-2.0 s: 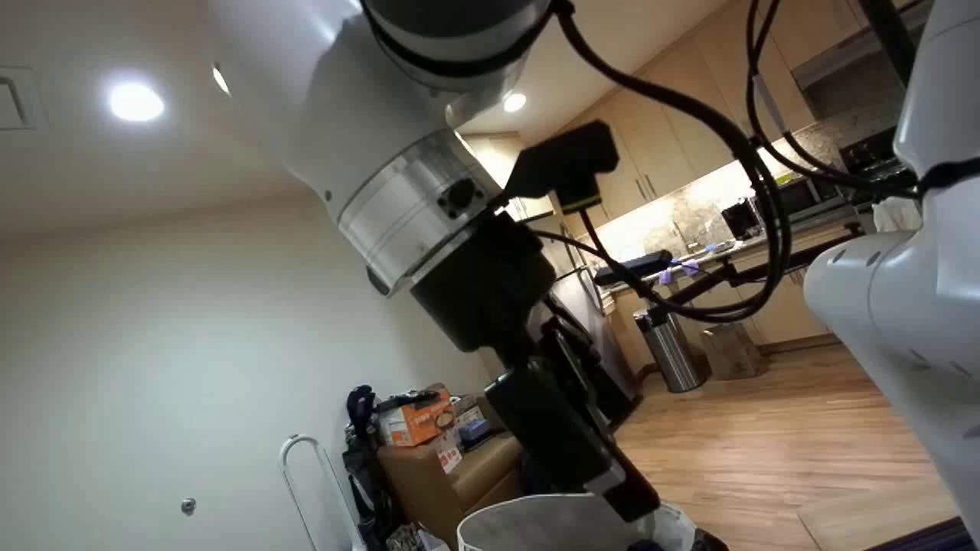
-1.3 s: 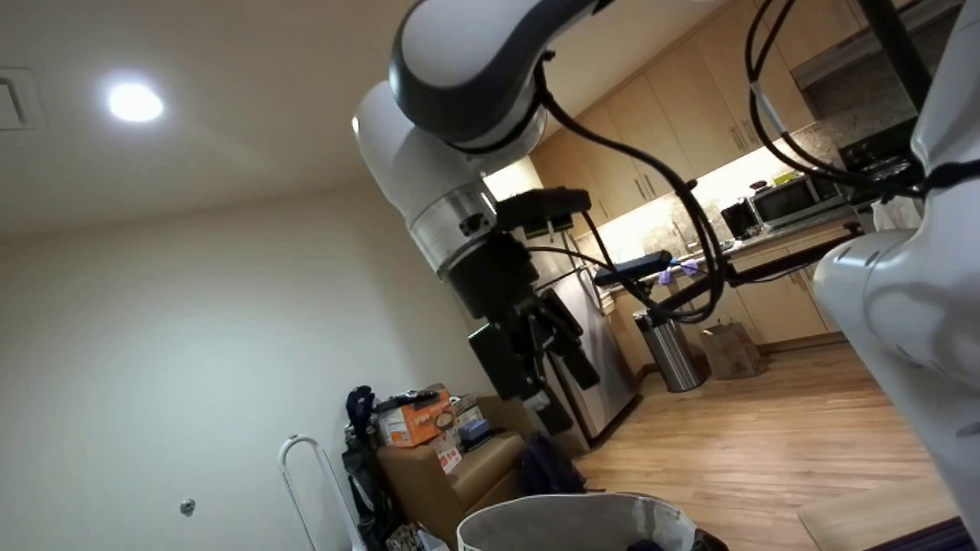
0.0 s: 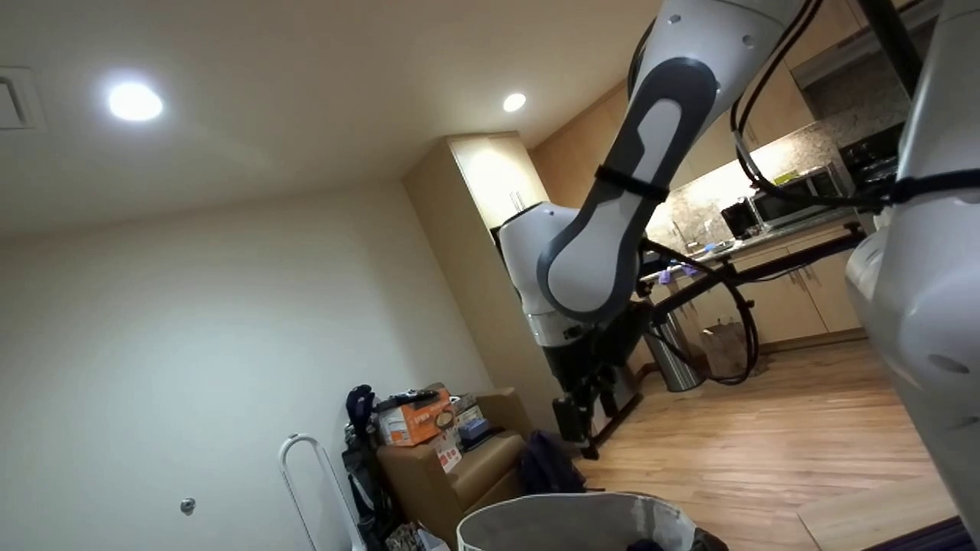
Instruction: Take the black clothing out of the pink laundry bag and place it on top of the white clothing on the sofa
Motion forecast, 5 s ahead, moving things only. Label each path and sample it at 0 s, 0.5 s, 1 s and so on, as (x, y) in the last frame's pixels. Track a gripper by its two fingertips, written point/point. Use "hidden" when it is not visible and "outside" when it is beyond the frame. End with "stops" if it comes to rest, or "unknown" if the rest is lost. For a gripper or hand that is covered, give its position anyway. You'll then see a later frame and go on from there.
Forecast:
gripper: (613, 418)/(593, 456) (592, 407)/(568, 443) (637, 400)/(612, 429) (634, 403)/(610, 433) (643, 433)/(629, 463) (651, 445)/(640, 475) (641, 439)/(636, 474) (627, 508)/(616, 546) (641, 539)/outside (632, 535)/outside outside

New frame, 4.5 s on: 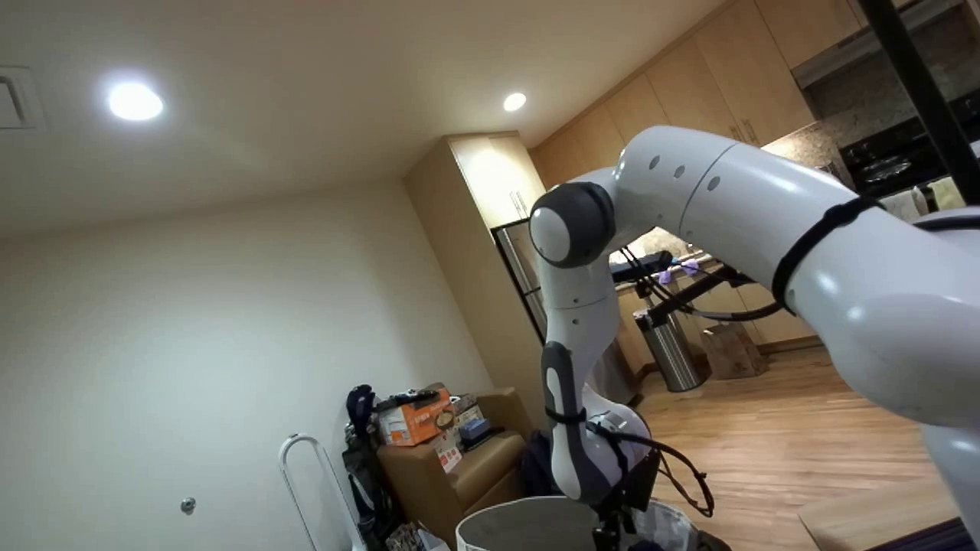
black clothing: (645, 546) (645, 546) (645, 546) (637, 544) (601, 532) (567, 516) (532, 508) (462, 498) (410, 500) hidden hidden
gripper: (631, 534)/outside outside outside outside (615, 548)/(614, 548) (553, 500)/(552, 501) (519, 480)/(518, 481) (423, 455)/(422, 456) (402, 461)/(402, 462) outside outside

